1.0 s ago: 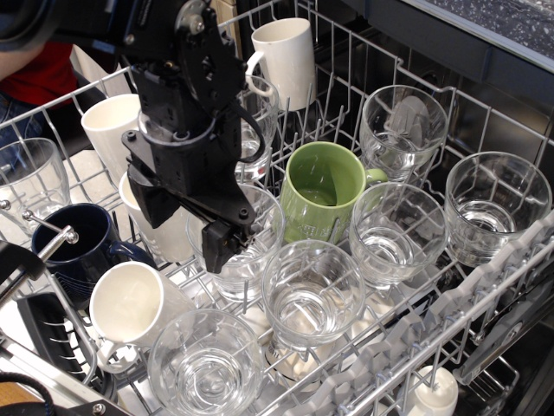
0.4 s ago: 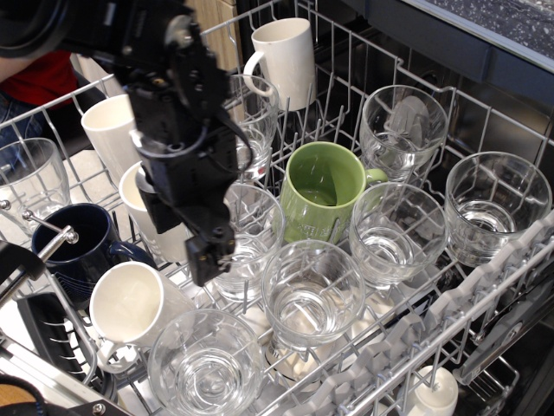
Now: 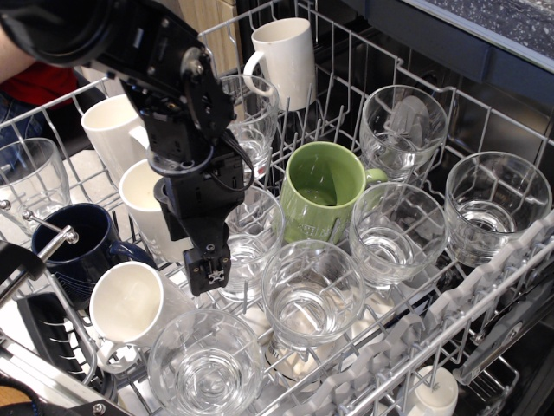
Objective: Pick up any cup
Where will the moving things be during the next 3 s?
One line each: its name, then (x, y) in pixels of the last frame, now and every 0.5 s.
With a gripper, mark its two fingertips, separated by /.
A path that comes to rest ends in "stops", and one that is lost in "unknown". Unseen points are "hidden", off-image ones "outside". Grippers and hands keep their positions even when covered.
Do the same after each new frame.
clear drinking glass: (207, 367) (207, 367) (207, 367) (207, 367) (207, 367) (221, 357) (243, 338)
black robot gripper: (197, 294)/(174, 240) (200, 311)/(182, 257) (198, 348)/(181, 291) (201, 366)/(184, 311) (206, 342)/(198, 322) (199, 327)/(195, 314) (213, 305)/(208, 292)

